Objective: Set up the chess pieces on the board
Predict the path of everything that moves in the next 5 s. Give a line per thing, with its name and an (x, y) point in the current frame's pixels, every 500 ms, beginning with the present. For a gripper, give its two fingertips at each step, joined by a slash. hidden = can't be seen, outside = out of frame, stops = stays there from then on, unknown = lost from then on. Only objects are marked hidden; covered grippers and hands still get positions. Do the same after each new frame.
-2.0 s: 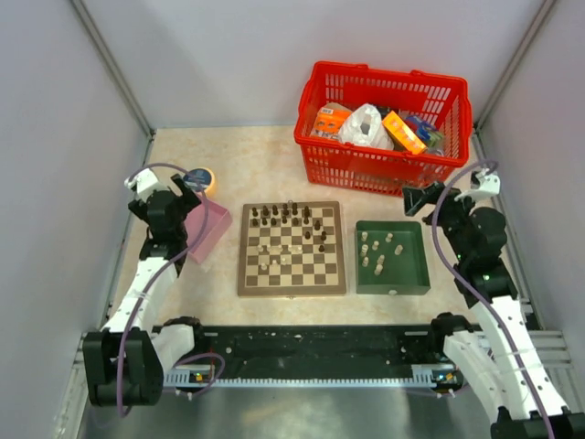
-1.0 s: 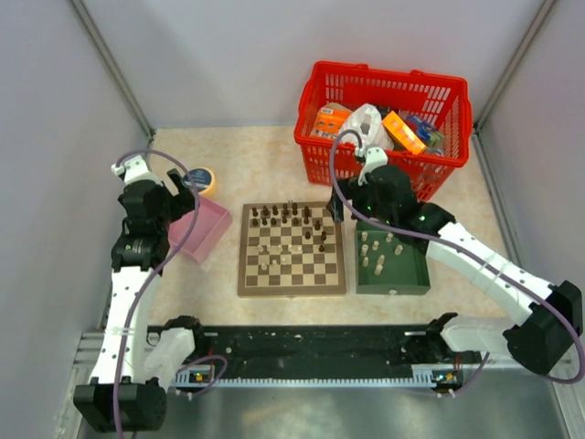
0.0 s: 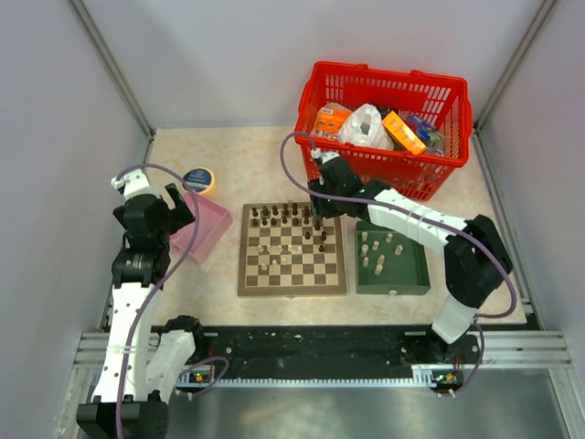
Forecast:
dark chess knight: (317, 225) (317, 225) (317, 225) (317, 223) hidden hidden hidden hidden (317, 210) hidden hidden
robot's right gripper: (312, 212)/(325, 209) (311, 220)/(322, 217) (314, 223)/(322, 220) (316, 219)/(318, 219) (315, 211)/(318, 210) (317, 209)/(319, 208) (314, 208)/(319, 207) (311, 206)/(322, 203) (319, 214)/(330, 211) (318, 229)/(328, 226) (320, 232)/(327, 230)

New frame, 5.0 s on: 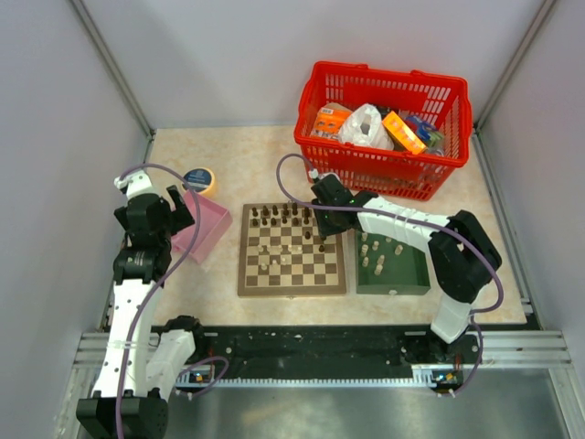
dark chess rook: (324, 236) (324, 236) (323, 222) (326, 215) (327, 211) hidden hidden hidden hidden hidden hidden
robot's left gripper: (148, 223)/(181, 209) (153, 225)/(184, 210) (146, 200)/(175, 180) (155, 211)/(180, 190) (156, 209)/(182, 188) (156, 209)/(182, 189) stops
robot's right gripper: (320, 232)/(327, 230) (321, 232)/(327, 231) (321, 217)/(324, 217) (329, 208)/(332, 207) (327, 207)/(329, 207) (325, 206)/(329, 206) (323, 206)/(331, 204) (319, 202)/(329, 200) (303, 215)/(313, 213) (300, 230)/(309, 227) (302, 232)/(310, 230)

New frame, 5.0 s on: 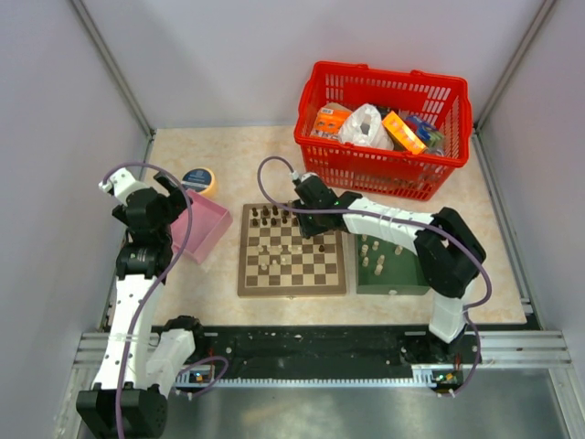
dark chess pawn: (307, 235) (307, 235) hidden hidden hidden hidden hidden hidden (317, 219) stops
robot's right gripper: (302, 232)/(310, 230) (305, 234)/(309, 232) (312, 227)/(315, 226) (318, 220)/(321, 219) (317, 220)/(320, 219) (315, 217)/(318, 216) (314, 217)/(320, 216) (312, 216)/(321, 213) (311, 212)/(325, 208) (308, 216)/(326, 211) (306, 223)/(333, 214)

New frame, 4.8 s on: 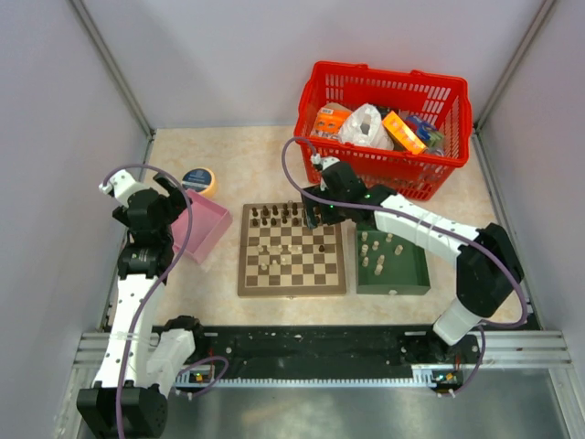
robot's right gripper: (305, 222)/(331, 214) (302, 226)/(330, 213) (304, 219)/(333, 206) (299, 225)/(327, 214) (313, 243)/(329, 238) (317, 248)/(326, 245) (317, 247)/(323, 245) (320, 245)/(323, 244) (330, 222)/(332, 221) stops

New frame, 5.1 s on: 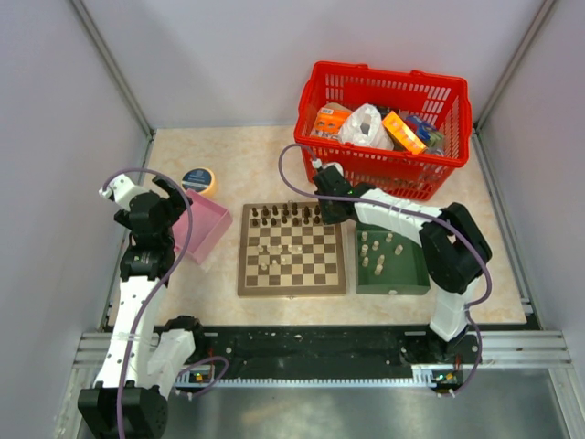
robot's left gripper: (153, 212)/(177, 190) (153, 212)/(177, 190) (153, 212)/(177, 190) (153, 212)/(177, 190) (154, 212)/(179, 190) (156, 213)/(180, 190) (158, 212)/(181, 189) (161, 210)/(184, 188) (157, 214)/(180, 191) (147, 222)/(169, 197) (146, 223)/(169, 198)
robot's right gripper: (328, 219)/(330, 218) (327, 220)/(331, 219) (328, 219)/(331, 218) (326, 218)/(332, 217) (321, 209)/(337, 205) (306, 222)/(323, 217) (295, 246)/(308, 242) (297, 239)/(310, 235) (271, 251)/(281, 245) (257, 262)/(265, 256) (260, 264)/(267, 259)

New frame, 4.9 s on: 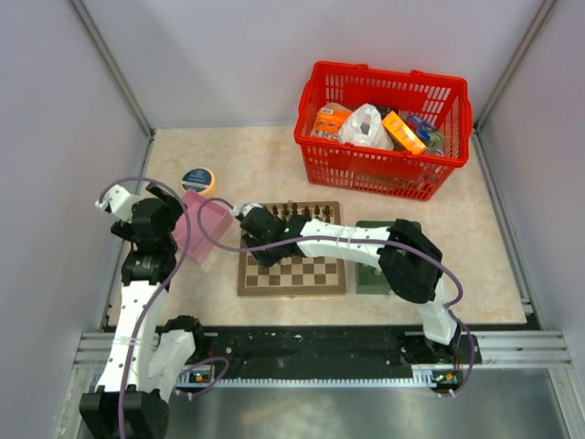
white chess pawn: (263, 266) hidden hidden hidden hidden hidden hidden hidden (251, 267) stops
robot's left gripper: (146, 223)/(169, 198) (145, 224)/(168, 198) (140, 225)/(162, 199) (133, 231)/(154, 202) (128, 235)/(147, 205) (128, 236)/(147, 206) (128, 236)/(147, 206) (128, 236)/(147, 206) (128, 235)/(148, 205) (131, 231)/(151, 202) (136, 230)/(155, 202)
robot's right gripper: (260, 264)/(267, 258) (260, 265)/(264, 262) (257, 265)/(259, 263) (252, 266)/(255, 264) (250, 266)/(252, 265) (249, 268)/(253, 264) (248, 269)/(252, 266) (248, 268)/(253, 264) (249, 245)/(261, 236) (351, 216)/(365, 215) (384, 231)/(395, 232)

